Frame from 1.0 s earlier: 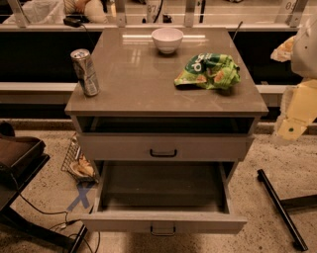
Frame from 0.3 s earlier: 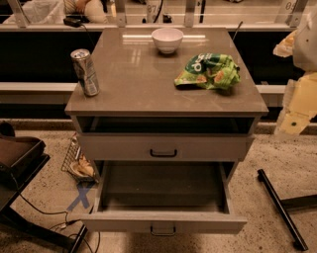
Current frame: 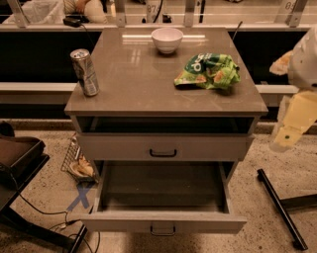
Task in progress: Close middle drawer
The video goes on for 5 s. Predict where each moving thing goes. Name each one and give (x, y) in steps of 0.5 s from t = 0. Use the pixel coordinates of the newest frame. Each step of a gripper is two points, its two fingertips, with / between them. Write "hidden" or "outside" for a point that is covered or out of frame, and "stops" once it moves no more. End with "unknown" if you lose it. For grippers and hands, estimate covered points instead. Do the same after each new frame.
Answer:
grey drawer with black handle: (163, 198) (163, 198) (163, 198) (163, 198) (163, 198) (163, 198) (163, 198) (163, 197) (163, 196) (163, 190) (163, 186)
robot gripper with yellow fingers: (271, 70)/(276, 149) (255, 107)/(260, 184) (247, 144)/(249, 215) (241, 179)/(241, 243) (239, 191)/(240, 251) (215, 222)/(217, 251) (199, 250)/(203, 251) (187, 247)/(190, 251) (180, 240)/(182, 244) (179, 235)/(181, 239) (176, 224)/(178, 228)

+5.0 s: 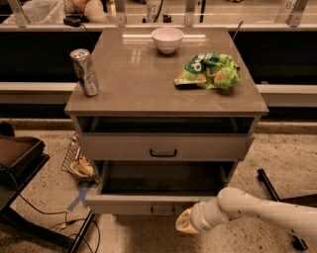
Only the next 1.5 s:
robot gripper with yellow fingers: (176, 224)/(178, 228) (175, 219)/(177, 223) (174, 213)/(176, 217) (173, 210)/(175, 213)

